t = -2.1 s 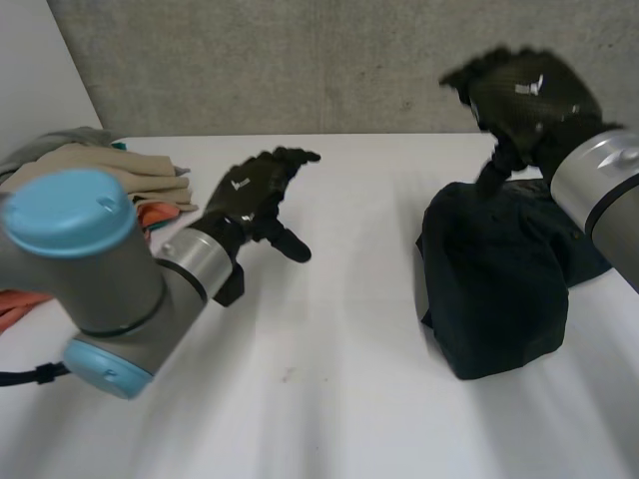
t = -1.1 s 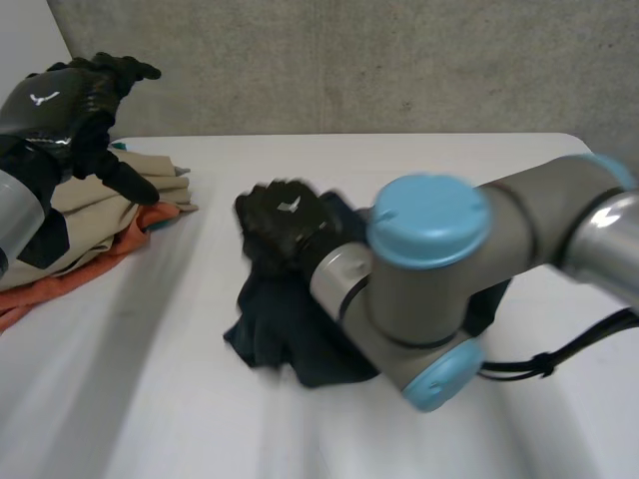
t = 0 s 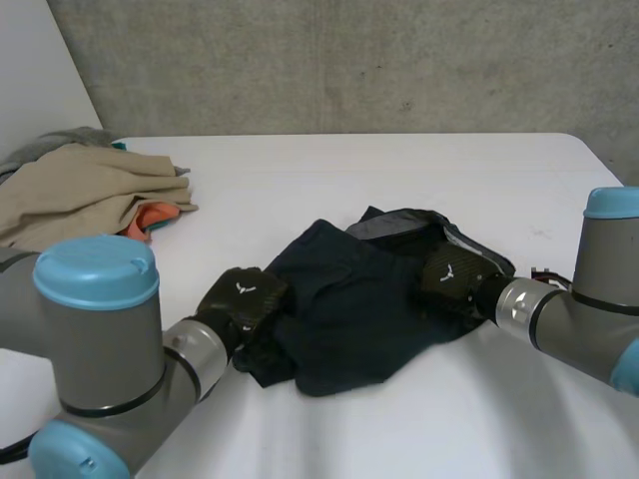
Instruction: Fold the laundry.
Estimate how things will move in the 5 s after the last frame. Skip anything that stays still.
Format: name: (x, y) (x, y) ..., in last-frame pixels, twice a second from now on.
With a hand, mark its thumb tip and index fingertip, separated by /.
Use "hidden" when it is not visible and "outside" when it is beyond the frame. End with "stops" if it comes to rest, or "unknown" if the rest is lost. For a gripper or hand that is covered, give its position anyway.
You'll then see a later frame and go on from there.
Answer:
dark navy shorts: (366, 299) (344, 298) (322, 297) (319, 305) (318, 296) (313, 212) (325, 176) (344, 271) (340, 272) (348, 247) (368, 244)
left black-gloved robot hand: (275, 324)/(288, 297) (236, 269)/(257, 239) (197, 214)/(227, 180) (188, 240)/(240, 180) (185, 231)/(218, 193) (210, 167)/(222, 147) (216, 175)/(240, 138) (212, 299)/(239, 239) (211, 304)/(216, 261) (203, 245)/(216, 224) (200, 196)/(217, 179)
right black-gloved robot hand: (431, 311)/(415, 294) (404, 269)/(372, 231) (376, 226)/(329, 167) (463, 219)/(404, 136) (423, 213)/(378, 158) (403, 196)/(386, 171) (451, 209)/(422, 162) (438, 258)/(404, 205) (383, 251)/(366, 224) (432, 219)/(414, 189) (483, 205)/(463, 171)

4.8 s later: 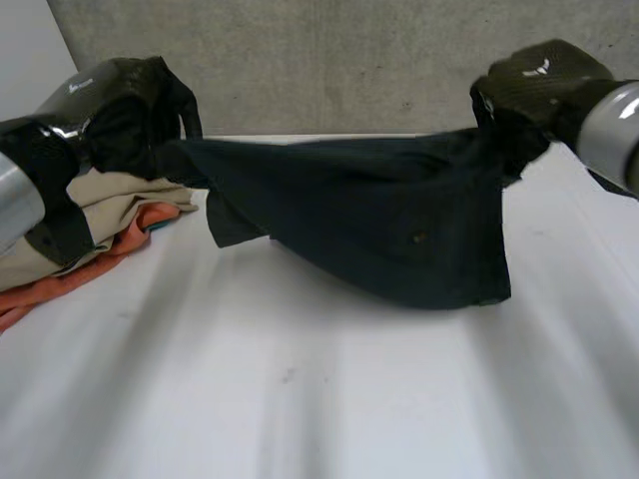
dark navy shorts: (364, 208) (367, 235) (349, 88) (347, 240) (347, 241) (343, 226) (332, 151) (330, 171) (335, 254) (337, 309) (336, 322)
left black-gloved robot hand: (175, 160)/(196, 140) (225, 232)/(238, 218) outside (228, 295)/(242, 263) (228, 287)/(239, 258) (220, 263)/(236, 233) (180, 93)/(194, 75) (182, 127)/(198, 109) (212, 297)/(231, 272) (231, 375)/(253, 345) (236, 314)/(257, 284)
right black-gloved robot hand: (502, 165)/(481, 125) (464, 244)/(444, 218) outside (450, 298)/(429, 260) (451, 342)/(430, 279) (452, 266)/(437, 237) (473, 101)/(459, 73) (476, 120)/(459, 93) (467, 262)/(446, 236) (461, 354)/(436, 326) (461, 371)/(431, 339)

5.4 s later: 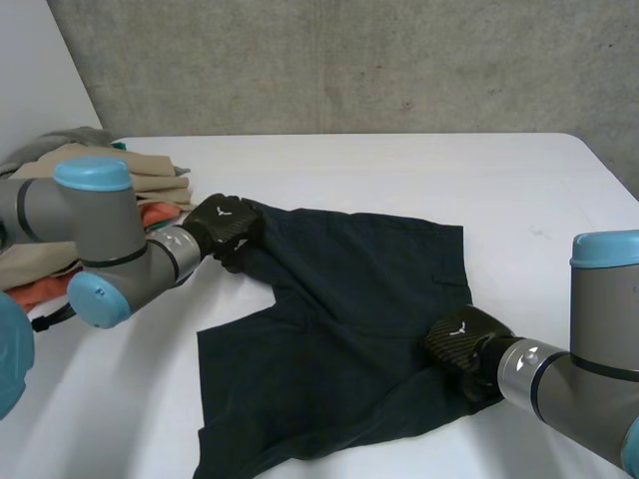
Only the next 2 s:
dark navy shorts: (334, 333) (332, 332) (328, 329) (326, 323) (326, 319)
left black-gloved robot hand: (240, 265)/(260, 236) (218, 255)/(240, 225) (190, 278)/(223, 234) (218, 383)/(249, 337) (243, 456)/(272, 411)
right black-gloved robot hand: (461, 384)/(427, 349) (468, 383)/(432, 343) (467, 374)/(427, 328) (458, 346)/(428, 304) (451, 327)/(429, 289)

